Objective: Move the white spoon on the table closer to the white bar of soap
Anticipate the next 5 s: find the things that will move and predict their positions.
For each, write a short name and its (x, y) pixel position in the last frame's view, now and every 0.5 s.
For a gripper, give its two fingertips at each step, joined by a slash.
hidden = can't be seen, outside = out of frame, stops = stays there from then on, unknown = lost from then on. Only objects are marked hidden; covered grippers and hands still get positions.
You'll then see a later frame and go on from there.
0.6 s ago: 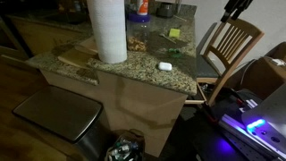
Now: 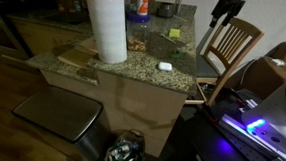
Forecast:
white plastic spoon: (168, 38) (168, 38) (168, 38) (168, 38) (168, 38) (168, 38) (168, 38) (169, 38) (171, 38) (176, 31) (190, 20)
gripper: (223, 25)/(212, 26) (196, 33)/(183, 34) (195, 34)/(182, 35) (184, 38)/(172, 38) (179, 38)/(167, 38) (178, 39)/(165, 40) (176, 40)/(165, 40) (173, 39)/(169, 39) (172, 39)/(171, 39) (173, 35)/(172, 35) (195, 19)/(193, 19)

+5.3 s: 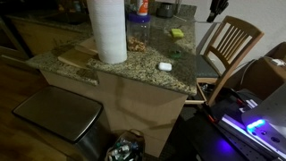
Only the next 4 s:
white plastic spoon: (206, 22) (206, 25) (195, 33) (187, 41) (181, 48) (176, 55) (174, 57) (174, 59) (173, 62)
gripper: (210, 22)/(209, 22) (211, 25)/(210, 25) (198, 31)/(198, 31) (192, 45)/(191, 45) (186, 51)/(186, 52) (182, 54)/(181, 54) (180, 56)/(180, 57) (181, 58)/(180, 60) (181, 55)/(178, 61)

